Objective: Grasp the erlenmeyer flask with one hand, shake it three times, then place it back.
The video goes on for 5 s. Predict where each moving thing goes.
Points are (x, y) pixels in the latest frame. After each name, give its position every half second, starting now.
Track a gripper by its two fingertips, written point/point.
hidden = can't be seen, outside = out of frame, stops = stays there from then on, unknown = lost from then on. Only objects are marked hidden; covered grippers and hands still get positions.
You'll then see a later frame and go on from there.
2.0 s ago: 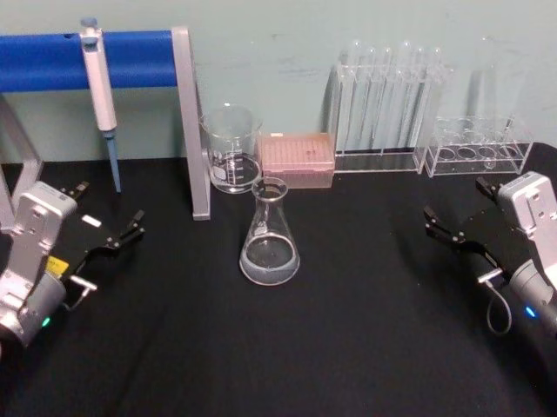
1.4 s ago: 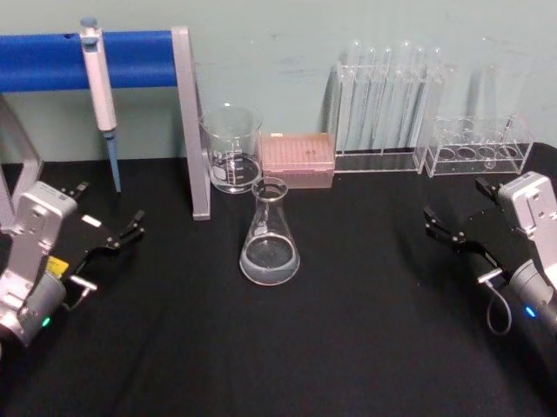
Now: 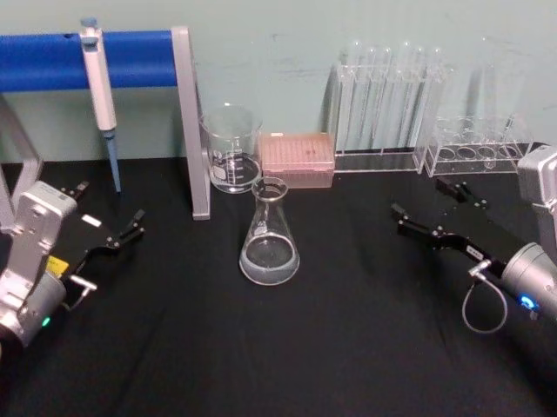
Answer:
glass erlenmeyer flask: (270, 236) (270, 236) (270, 236) (270, 236) (270, 236) (270, 236) (270, 236) (270, 236) (270, 236) (279, 217) (291, 192)
robot's right gripper: (398, 211)/(441, 185) (346, 226)/(384, 194) (297, 232)/(331, 199) (267, 230)/(299, 196) (252, 223)/(284, 189) (243, 219)/(275, 185) (242, 219)/(274, 185) (247, 213)/(268, 190) (251, 209)/(265, 194) (260, 184)/(276, 168) (276, 150)/(294, 134)

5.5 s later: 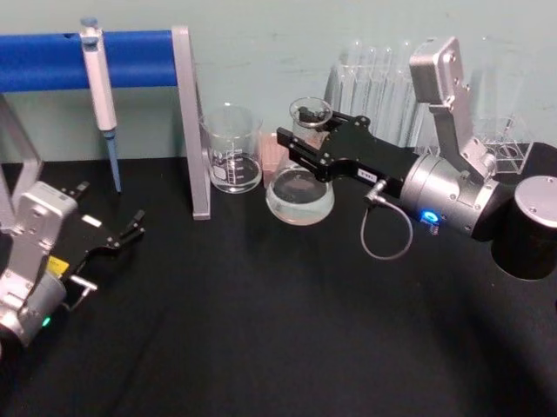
glass erlenmeyer flask: (303, 168) (302, 171) (299, 172) (283, 187) (269, 222) (262, 251) (260, 262) (272, 222) (310, 178) (320, 171) (322, 172)
robot's right gripper: (286, 135)/(304, 118) (285, 139)/(303, 123) (282, 138)/(299, 122) (264, 155)/(280, 137) (244, 195)/(257, 172) (240, 228)/(250, 201) (236, 240)/(244, 212) (249, 193)/(262, 170) (296, 140)/(316, 125) (334, 126)/(357, 115) (339, 127)/(361, 117)

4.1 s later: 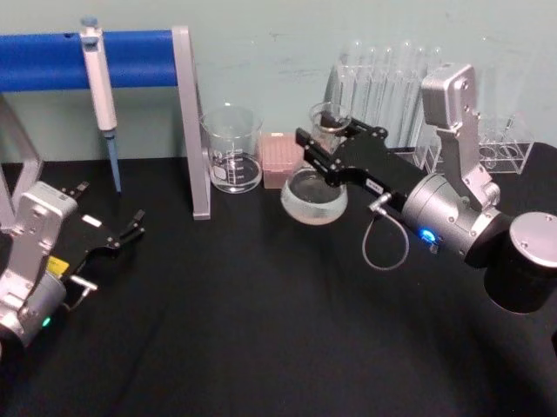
glass erlenmeyer flask: (319, 169) (320, 171) (322, 173) (319, 181) (292, 216) (266, 251) (250, 272) (250, 272) (255, 259) (289, 197) (327, 169)
robot's right gripper: (306, 134)/(327, 121) (339, 125)/(361, 115) (335, 128)/(357, 117) (300, 145)/(320, 130) (261, 181)/(277, 161) (235, 226)/(246, 200) (226, 261)/(232, 231) (224, 282)/(227, 249) (231, 232)/(241, 205) (275, 160)/(292, 142) (317, 130)/(338, 119)

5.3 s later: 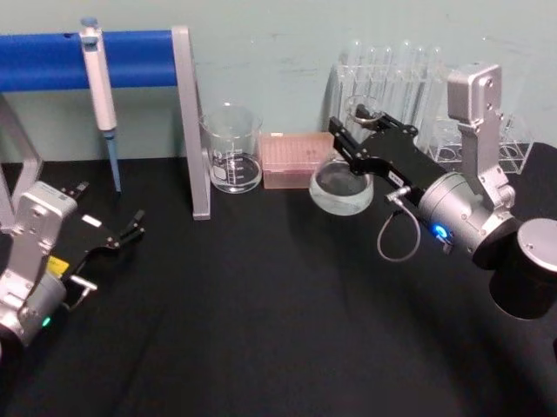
glass erlenmeyer flask: (348, 161) (365, 157) (362, 159) (341, 174) (318, 193) (307, 206) (296, 222) (300, 229) (304, 236) (307, 244) (307, 246)
robot's right gripper: (339, 125)/(362, 115) (357, 120)/(380, 112) (357, 122)/(380, 113) (330, 136)/(351, 125) (303, 159)/(322, 144) (291, 173)/(309, 156) (279, 191)/(296, 174) (279, 199)/(295, 183) (286, 205)/(302, 190) (291, 213)/(307, 199) (291, 216)/(307, 202)

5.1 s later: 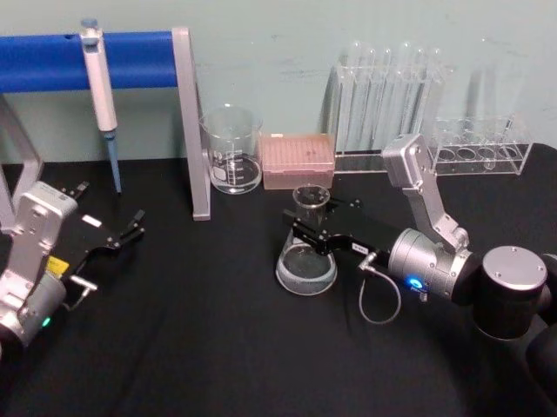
robot's right gripper: (291, 216)/(307, 202) (291, 218)/(308, 203) (284, 226)/(316, 197) (282, 227)/(317, 196) (300, 242)/(333, 207) (336, 241)/(371, 206) (384, 176)/(430, 156) (387, 170)/(436, 158) (383, 189)/(430, 175) stops

